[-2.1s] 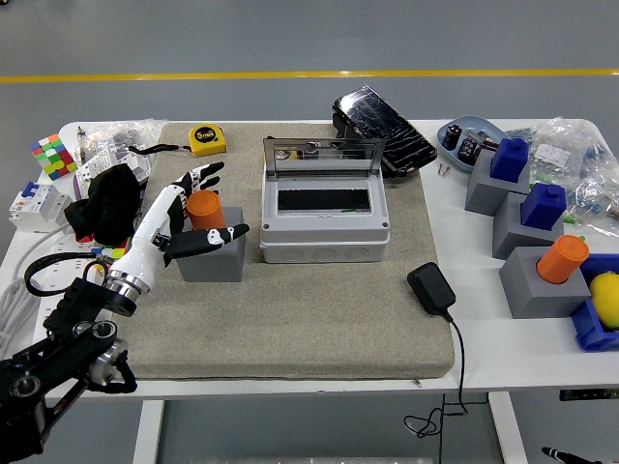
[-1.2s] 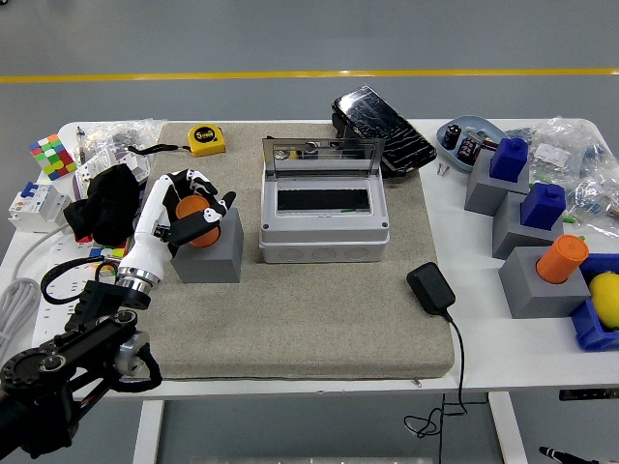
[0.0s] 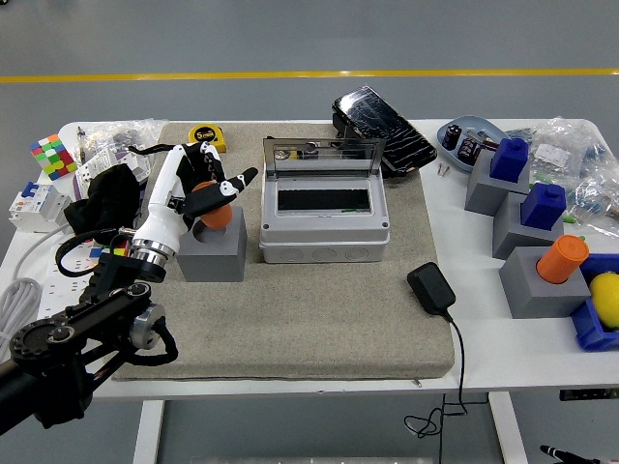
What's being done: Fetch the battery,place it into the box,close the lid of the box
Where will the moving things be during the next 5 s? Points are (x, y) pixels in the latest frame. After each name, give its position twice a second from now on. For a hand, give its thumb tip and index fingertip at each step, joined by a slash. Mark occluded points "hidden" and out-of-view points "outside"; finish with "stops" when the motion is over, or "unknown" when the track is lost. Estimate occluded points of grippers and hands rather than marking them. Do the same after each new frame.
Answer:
orange cylindrical battery: (212, 205) (290, 182) (338, 187) (348, 198) (329, 199) (320, 201) (311, 200) (315, 200) (316, 200) (333, 199) (345, 198)
left robot hand: (256, 170)/(222, 178) (352, 163)/(309, 162) (402, 185)/(364, 170) (404, 206)/(376, 182) (383, 207)/(361, 182) (375, 212)/(361, 181) (371, 208)/(361, 181) (341, 206)/(329, 172) (307, 219)/(295, 175) (351, 212)/(339, 176) (380, 173)/(368, 142)

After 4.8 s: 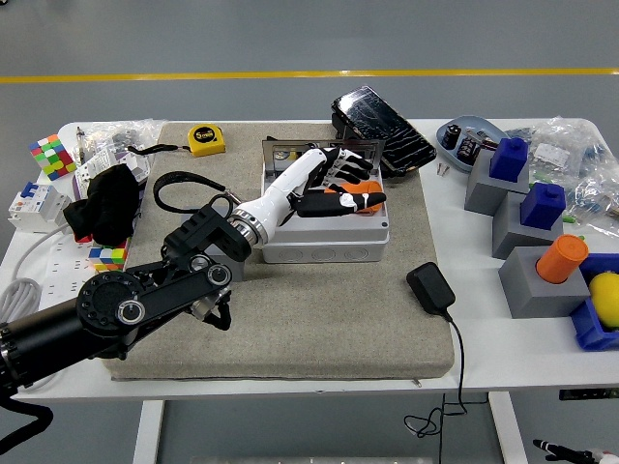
orange cylindrical battery: (356, 198) (330, 198) stops
transparent box lid: (322, 158) (322, 158) (322, 158) (326, 170) (326, 183) stops
left robot hand: (385, 197)/(372, 167) (373, 137)/(361, 104) (365, 154)/(349, 120) (368, 193)/(356, 144) (373, 197)/(356, 151) (264, 99)/(245, 59) (143, 116)/(118, 96) (145, 130)/(120, 112) (148, 130)/(123, 112) (149, 135)/(124, 118) (150, 138)/(125, 121)
right robot hand: (534, 442)/(545, 457) (535, 442)/(546, 457) (534, 442)/(545, 457) (535, 442)/(546, 457) (535, 443)/(546, 459) (537, 443)/(548, 459) (545, 450)/(555, 462) stops

